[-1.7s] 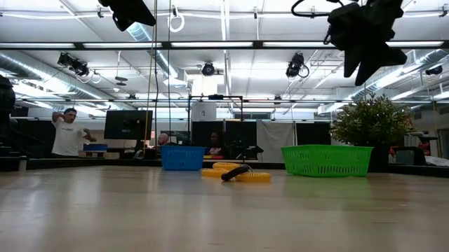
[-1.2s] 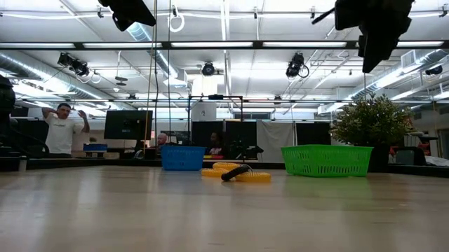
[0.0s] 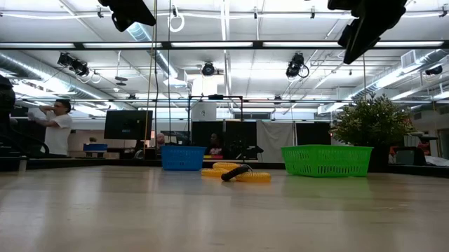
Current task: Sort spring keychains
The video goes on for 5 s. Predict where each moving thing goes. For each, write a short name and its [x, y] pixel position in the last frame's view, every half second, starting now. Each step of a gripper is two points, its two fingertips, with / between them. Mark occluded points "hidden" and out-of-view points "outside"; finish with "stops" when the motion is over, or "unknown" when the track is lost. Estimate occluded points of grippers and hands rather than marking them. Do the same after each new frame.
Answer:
black spring keychain: [236, 172] [236, 172] [236, 172] [236, 172] [236, 172] [233, 171] [227, 168] [235, 105] hidden hidden hidden
robot's left gripper: [154, 24]/[154, 24] [168, 12]/[168, 11] [205, 60]/[204, 49] [228, 118]/[225, 107] [238, 162]/[237, 160] [235, 177]/[236, 179] [234, 164]/[235, 164] [237, 67]/[237, 67] outside outside outside
robot's right gripper: [354, 55]/[347, 63] [343, 47]/[336, 57] [354, 38]/[348, 51] [352, 37]/[346, 50] [352, 37]/[346, 50] [351, 36]/[345, 49] [351, 36]/[345, 49] [351, 36]/[345, 49] [335, 24]/[332, 39] outside outside

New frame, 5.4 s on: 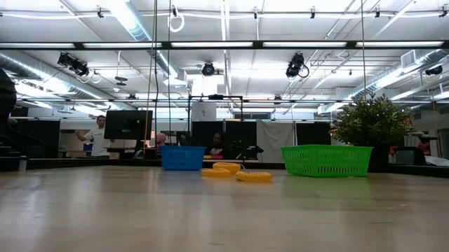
black spring keychain: hidden hidden hidden hidden hidden hidden [305, 62] [324, 102] [338, 133] hidden hidden
robot's right gripper: outside outside outside outside outside outside [295, 36]/[295, 37] [319, 93]/[320, 93] [334, 135]/[335, 135] [326, 140]/[329, 141] [318, 137]/[337, 142]

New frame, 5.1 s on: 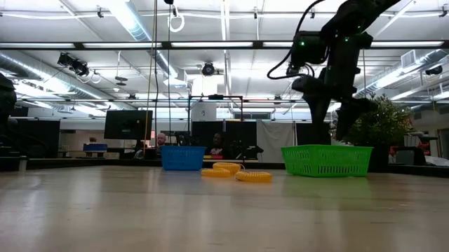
yellow spring keychain: [253, 177] [253, 177] [253, 177] [253, 177] [253, 177] [253, 177] [253, 177] [256, 175] [269, 141] [276, 11] hidden
robot's left gripper: outside outside outside outside [168, 5]/outside [163, 15]/[164, 4] [163, 15]/[164, 4] [163, 14]/[164, 3] [163, 14]/[164, 3] [164, 12]/[165, 1] outside
robot's right gripper: [316, 132]/[338, 139] [308, 36]/[316, 53] outside outside [251, 61]/[251, 63] [257, 94]/[250, 99] [262, 153]/[251, 152] [260, 179]/[253, 176] [277, 141]/[277, 141] outside outside

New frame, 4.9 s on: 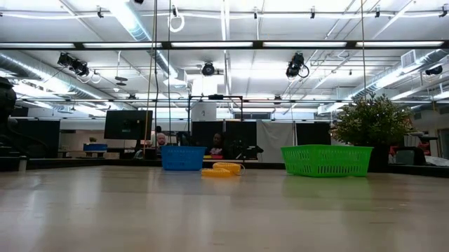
yellow spring keychain: hidden hidden hidden hidden hidden hidden [173, 7] [181, 31] [193, 87] [187, 124] [187, 142]
robot's left gripper: outside outside outside outside outside outside [170, 7]/[171, 7] [176, 31]/[178, 31] [186, 91]/[187, 91] [184, 129]/[186, 129] [184, 141]/[185, 141]

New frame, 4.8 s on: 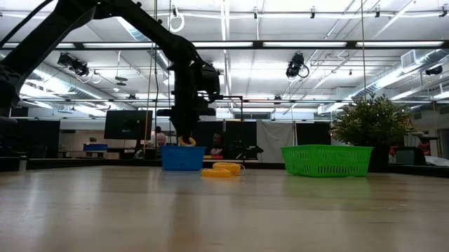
robot's left gripper: [184, 141]/[185, 141] [183, 141]/[188, 141] [195, 120]/[200, 119] [211, 40]/[211, 40] outside outside outside [222, 3]/[222, 2] [244, 32]/[244, 31] [222, 97]/[231, 90] [202, 146]/[218, 143]

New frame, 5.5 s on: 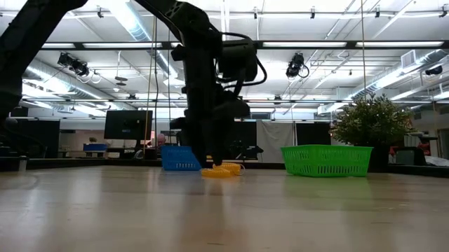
yellow spring keychain: [215, 173] [216, 173] [211, 157] [218, 58] hidden hidden hidden [174, 1] [177, 47] [181, 93] [184, 139]
robot's left gripper: [204, 164]/[218, 164] [203, 174]/[214, 176] [204, 166]/[204, 166] [210, 60]/[210, 59] outside outside outside [171, 0]/[172, 0] [176, 51]/[176, 51] [176, 101]/[177, 101] [176, 138]/[177, 138]

